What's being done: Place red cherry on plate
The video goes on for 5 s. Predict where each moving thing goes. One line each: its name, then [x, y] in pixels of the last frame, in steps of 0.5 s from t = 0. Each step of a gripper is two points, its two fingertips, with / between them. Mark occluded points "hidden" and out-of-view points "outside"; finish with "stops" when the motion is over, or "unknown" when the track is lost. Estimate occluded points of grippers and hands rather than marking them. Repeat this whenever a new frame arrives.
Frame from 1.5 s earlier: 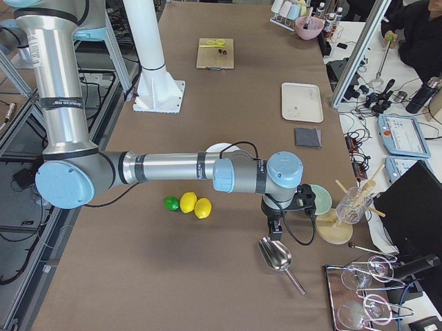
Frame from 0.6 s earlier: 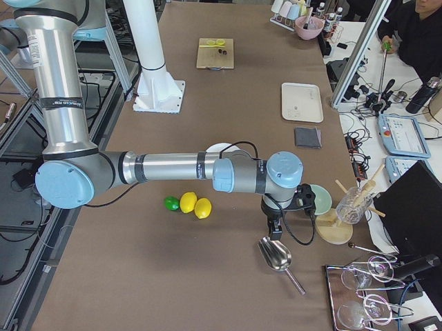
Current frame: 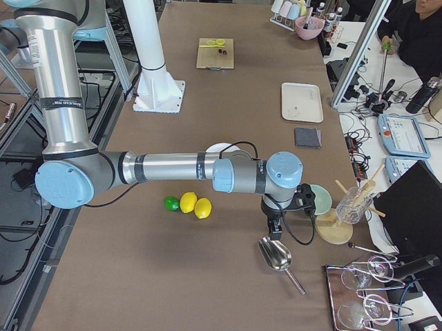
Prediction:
robot's right gripper: [268, 209]/[271, 235] [268, 208]/[272, 234] [269, 202]/[273, 228] [267, 178]/[269, 200] [253, 166]/[254, 186] [244, 164]/[244, 183] [232, 164]/[234, 181] [229, 164]/[231, 180] [228, 168]/[230, 182] [228, 172]/[229, 184] [229, 176]/[229, 177]

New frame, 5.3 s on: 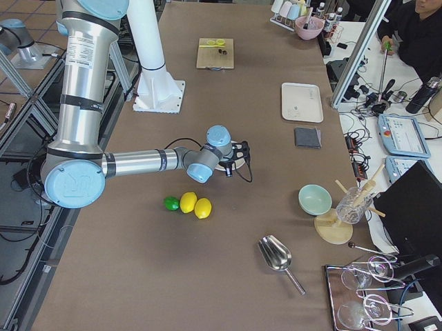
round white plate: [227, 154] [237, 129] [246, 103] [246, 86] [245, 86] [245, 90] [246, 96] stops
robot's left gripper: outside outside outside outside/[268, 3] [257, 15]/[256, 18] [249, 24]/[246, 26] [246, 28]/[242, 31] [239, 34]/[234, 38] [230, 36]/[225, 40] [223, 42]/[218, 47] [222, 47]/[217, 51]
robot's right gripper: [230, 170]/[230, 171] [235, 153]/[236, 154] [249, 122]/[249, 123] [247, 99]/[247, 100] [242, 96]/[242, 96] [247, 102]/[247, 103] [247, 107]/[247, 108] [247, 102]/[247, 109] [257, 93]/[256, 108] [271, 100]/[269, 116] [273, 101]/[271, 117]

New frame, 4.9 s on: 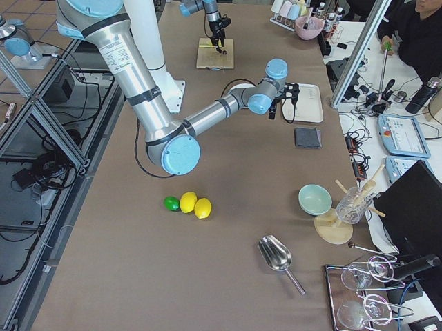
robot's left gripper: [222, 46]/[217, 50] [221, 48]/[217, 51] [220, 50]/[219, 52] [221, 50]/[220, 50] [230, 49]/[229, 50] [242, 68]/[242, 68] [246, 86]/[245, 87] [246, 88]/[245, 90] [262, 71]/[259, 77] [290, 24]/[287, 32] [290, 4]/[288, 13]
robot's right gripper: [273, 101]/[271, 117] [273, 102]/[272, 118] [274, 101]/[272, 117] [274, 99]/[272, 115] [271, 95]/[269, 111] [271, 97]/[269, 113] [273, 99]/[271, 115] [275, 100]/[273, 116] [276, 102]/[273, 118] [280, 121]/[279, 137] [277, 149]/[279, 167]

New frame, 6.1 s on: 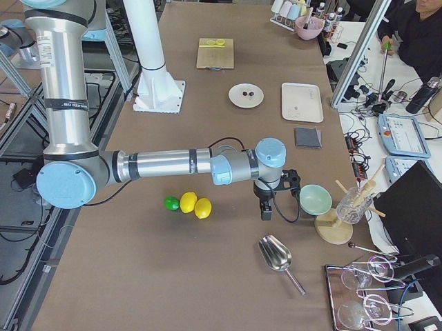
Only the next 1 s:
robot's right gripper: [261, 194]/[264, 216] [254, 204]/[256, 227] [253, 205]/[255, 228]

